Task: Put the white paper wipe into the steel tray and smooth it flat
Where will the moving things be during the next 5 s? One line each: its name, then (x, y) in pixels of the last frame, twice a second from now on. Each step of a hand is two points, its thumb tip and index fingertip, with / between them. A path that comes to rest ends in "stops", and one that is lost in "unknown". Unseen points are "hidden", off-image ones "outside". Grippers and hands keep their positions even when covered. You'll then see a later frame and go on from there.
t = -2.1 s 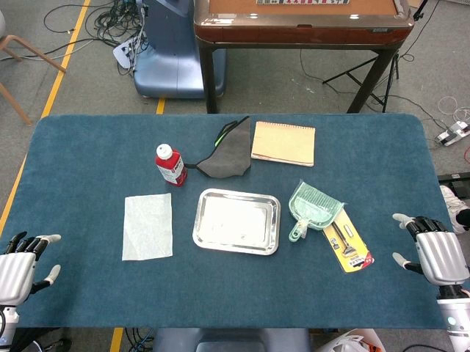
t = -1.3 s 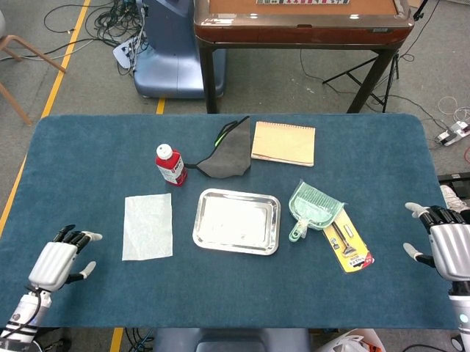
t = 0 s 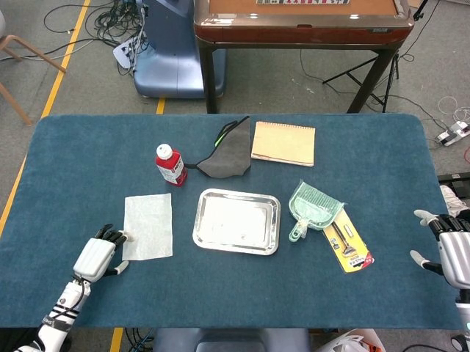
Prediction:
white paper wipe: (148, 227) (148, 227) (148, 227) (149, 227) (151, 222) (174, 214) (210, 210) (240, 236) (231, 232) (222, 225) (227, 231)
left robot hand: (128, 262)/(131, 238) (130, 259)/(132, 235) (132, 257)/(134, 232) (133, 257)/(134, 232) (134, 252)/(137, 229) (156, 241)/(162, 216) (190, 232)/(202, 207) (214, 248)/(225, 228) (207, 245)/(216, 225) (200, 239)/(212, 220) (205, 243)/(221, 225)
right robot hand: (411, 252)/(415, 212) (413, 252)/(417, 213) (414, 252)/(419, 213) (414, 252)/(419, 213) (415, 252)/(420, 212) (415, 253)/(420, 213) (416, 254)/(421, 214) (419, 256)/(425, 216) stops

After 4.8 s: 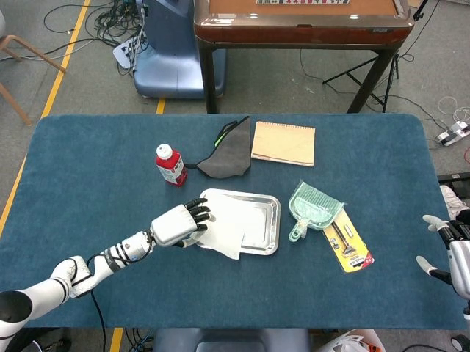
white paper wipe: (222, 224) (235, 241) (233, 234) (231, 230) (231, 230) (231, 230) (231, 230) (231, 230) (230, 224) (228, 214) (222, 210)
left robot hand: (201, 238)/(214, 219) (211, 252)/(231, 235) (204, 242)/(226, 221) (196, 237)/(220, 214) (197, 250)/(222, 232) (207, 269)/(233, 258) (214, 281)/(241, 271) (219, 282)/(245, 271) (215, 277)/(240, 265) (205, 268)/(228, 254) (189, 254)/(211, 238)

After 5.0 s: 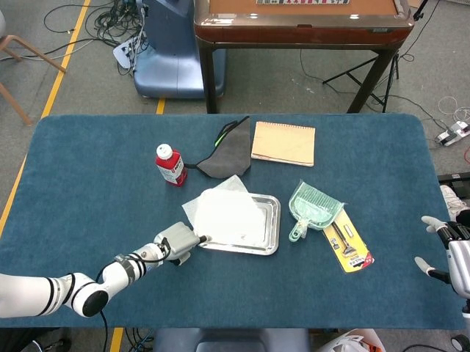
white paper wipe: (222, 210) (213, 208) (211, 208) (211, 208) (212, 209) (217, 214) (220, 217) (220, 217) (220, 217) (221, 218) (224, 221)
left robot hand: (189, 254)/(211, 238) (178, 242)/(196, 225) (187, 230)/(203, 213) (199, 230)/(216, 212) (208, 229)/(224, 211) (214, 237)/(230, 219) (218, 240)/(235, 222) (217, 228)/(234, 208) (216, 218)/(233, 196) (220, 219)/(236, 199) (225, 227)/(241, 208)
right robot hand: (416, 258)/(422, 218) (415, 257)/(422, 218) (416, 258)/(422, 219) (417, 258)/(423, 219) (417, 259)/(424, 219) (419, 259)/(427, 220) (421, 260)/(429, 220) (421, 261)/(429, 221) (422, 261)/(430, 222) (424, 262)/(432, 223) (425, 262)/(434, 223)

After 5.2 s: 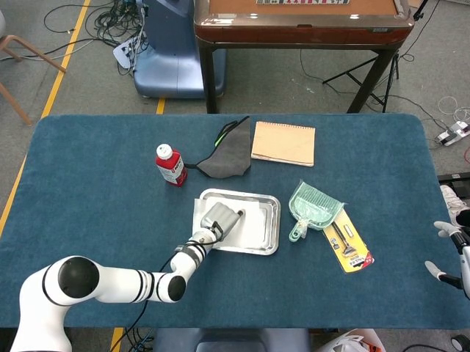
white paper wipe: (226, 224) (233, 224) (234, 223) (236, 224) stops
left robot hand: (228, 230)/(244, 213) (234, 232)/(250, 214) (235, 231)/(251, 212) (232, 232)/(249, 213) (212, 230)/(229, 212) (203, 230)/(217, 211) (202, 227)/(214, 208) (206, 224)/(220, 204) (194, 216)/(209, 194) (153, 211)/(166, 183) (108, 222)/(115, 189)
right robot hand: (426, 262)/(435, 224) (428, 263)/(438, 224) (429, 263)/(439, 224) (428, 262)/(437, 224) (424, 262)/(433, 223) (424, 262)/(432, 224) (426, 263)/(435, 225) (428, 263)/(437, 226) (427, 261)/(436, 224) (419, 258)/(426, 220) (406, 254)/(407, 213)

